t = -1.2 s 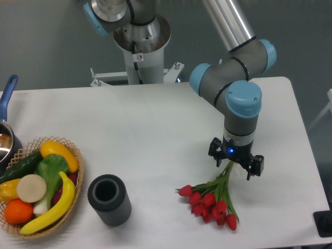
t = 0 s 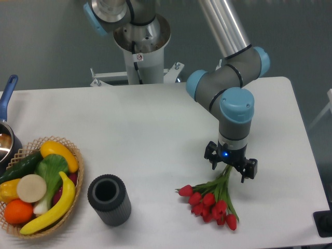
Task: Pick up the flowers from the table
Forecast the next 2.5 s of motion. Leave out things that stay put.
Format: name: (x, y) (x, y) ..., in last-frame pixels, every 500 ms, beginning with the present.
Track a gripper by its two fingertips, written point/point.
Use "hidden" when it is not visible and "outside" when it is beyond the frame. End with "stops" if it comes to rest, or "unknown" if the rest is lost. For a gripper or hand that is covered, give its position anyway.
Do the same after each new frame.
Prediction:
red tulip bouquet: (214, 197) (214, 197) (213, 197) (224, 194) (235, 191) (244, 189)
gripper: (242, 180)/(215, 168) (235, 186)/(210, 173) (225, 190)/(211, 182) (224, 179)/(224, 179) (239, 173)/(239, 173) (246, 172)/(246, 172)

